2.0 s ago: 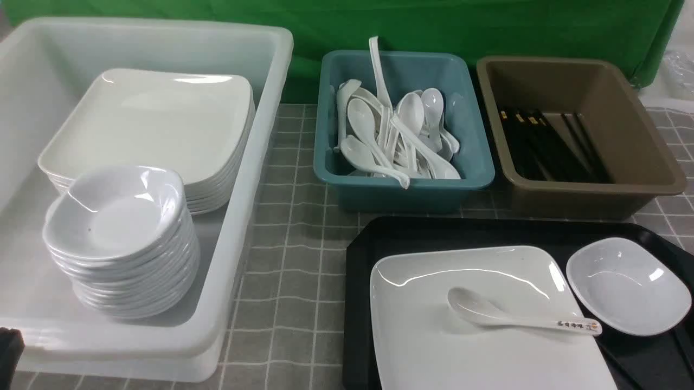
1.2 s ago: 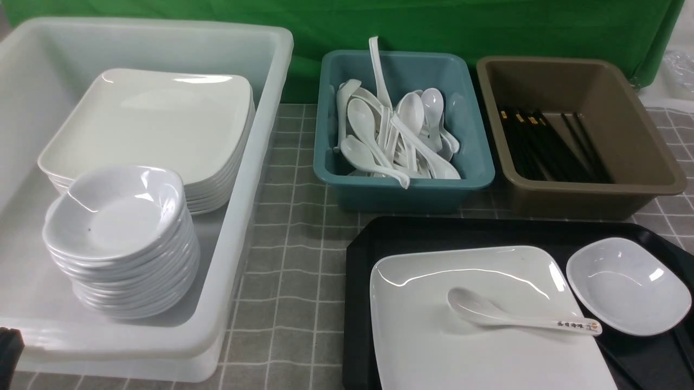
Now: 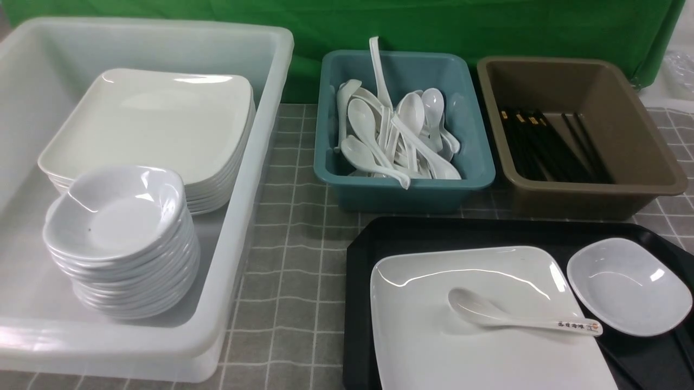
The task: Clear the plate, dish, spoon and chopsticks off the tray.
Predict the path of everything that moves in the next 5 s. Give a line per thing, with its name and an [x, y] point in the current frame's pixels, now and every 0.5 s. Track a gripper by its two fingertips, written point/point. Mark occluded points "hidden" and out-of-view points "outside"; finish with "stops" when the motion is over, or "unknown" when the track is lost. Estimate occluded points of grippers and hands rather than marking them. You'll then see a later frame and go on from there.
white soup spoon: [518, 312] [518, 312] [518, 312] [518, 312] [521, 313] [483, 213] [410, 84] [382, 143] stops
black chopstick with gold band: [665, 310] [665, 310] [665, 310] [665, 310] [665, 310] [665, 310] [665, 310] [665, 310] [665, 310] [667, 309] [679, 307]
robot's left gripper: outside [38, 210]/[39, 210] [164, 273]/[165, 274] [240, 342]/[240, 343] [237, 335]/[237, 335] [247, 297]/[247, 298] [252, 263]/[253, 264] [248, 285]/[248, 285] [247, 281]/[247, 281] [245, 263]/[246, 263] [244, 263]/[245, 263]
robot's right gripper: outside outside [556, 275]/[558, 273] [528, 307]/[547, 283] [539, 344]/[554, 313] [521, 285]/[523, 281] [404, 91]/[420, 81] [525, 88]/[529, 85] [631, 313]/[666, 299] [616, 327]/[650, 304] [616, 293]/[621, 289]

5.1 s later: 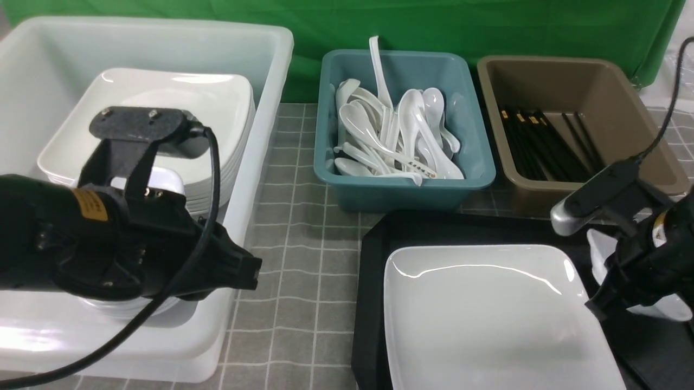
small white dish: [638, 277] [510, 157] [169, 133] [101, 183] [108, 197] [113, 209] stops
white square plate: [498, 324] [498, 324] [498, 324] [498, 324] [498, 324] [498, 324] [498, 324] [505, 320] [502, 318] [508, 310] [511, 230]
robot's left gripper: [244, 263]/[245, 263] [121, 197]/[122, 197] outside outside outside [85, 302]/[85, 302] [104, 302]/[105, 302] [97, 324]/[97, 324] [97, 321]/[97, 321] [91, 316]/[92, 316] [43, 271]/[44, 271]
robot's right gripper: [617, 286]/[622, 283] [515, 148]/[520, 144] [117, 146]/[123, 140] [86, 216]/[97, 200] [140, 193]/[175, 150] [554, 137]/[556, 136] [573, 278]/[602, 281] [550, 257]/[581, 260] [543, 266]/[560, 265] [572, 236]/[578, 236] [617, 167]/[621, 166]

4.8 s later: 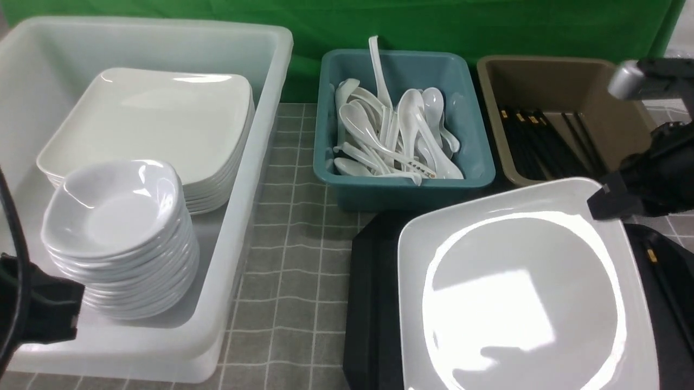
white square plate: [526, 300] [489, 125] [252, 29] [146, 32] [161, 74] [169, 85] [139, 119] [144, 121] [149, 122] stops
black chopstick with gold band: hidden [593, 331] [593, 331] [593, 331] [593, 331] [593, 331] [593, 331] [593, 331] [593, 331] [592, 333] [596, 259]
robot's left gripper: [72, 295]/[73, 295] [26, 224]/[27, 224] [26, 185]/[27, 185] [29, 191]/[30, 191] [32, 213]/[33, 212] [35, 216]/[35, 216] [35, 217]/[35, 217] [36, 226]/[36, 226] [188, 202]/[188, 202] [365, 266]/[366, 266] [361, 264]/[361, 265]
robot's right gripper: [597, 208]/[600, 207] [609, 20]/[613, 20] outside outside [244, 13]/[249, 13] [241, 22]/[255, 20] [235, 36]/[256, 30] [280, 5]/[282, 4] [589, 113]/[593, 112] [588, 341]/[621, 331] [596, 342]/[601, 340]

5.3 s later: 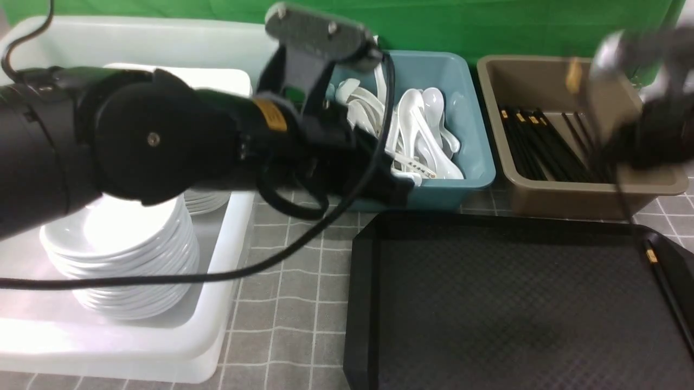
black chopstick with gold band: [603, 146] [590, 88] [551, 144] stops
black chopstick with gold band: [672, 304] [672, 304] [672, 304] [672, 304] [665, 306] [655, 308] [657, 287] [658, 242] [643, 124] [589, 134] [576, 145]
robot's left gripper: [389, 161]/[389, 161] [395, 103]/[396, 103] [391, 146]/[392, 147] [388, 171]/[388, 172] [385, 183]/[386, 183] [386, 182]/[386, 183] [385, 184]/[386, 184] [396, 83]/[397, 83] [392, 0]/[392, 1] [388, 124]/[389, 124] [286, 75]/[286, 75]
robot's right gripper: [602, 156]/[608, 154] [579, 73]/[597, 71] [664, 227]/[669, 226] [662, 301]/[691, 301] [649, 314]/[677, 314] [637, 298]/[665, 297] [653, 319]/[661, 318] [666, 212]/[672, 211] [664, 57]/[670, 58] [604, 94]/[632, 98] outside

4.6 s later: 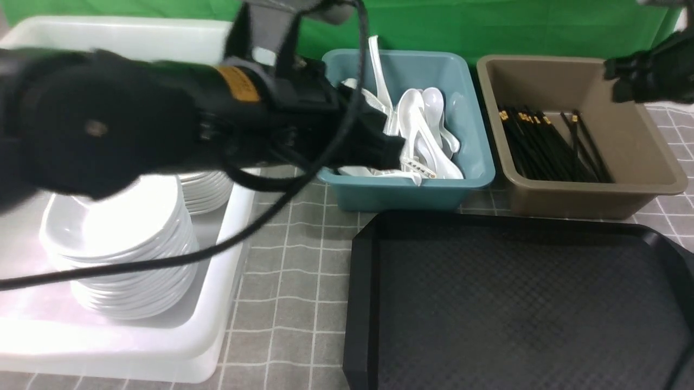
robot's left gripper: [380, 121]/[380, 121] [255, 79]/[256, 79] [171, 155]/[172, 155] [4, 143]/[5, 143] outside outside outside/[1, 342] stops
robot's right gripper: [617, 91]/[638, 92] outside outside outside outside outside outside outside outside outside outside

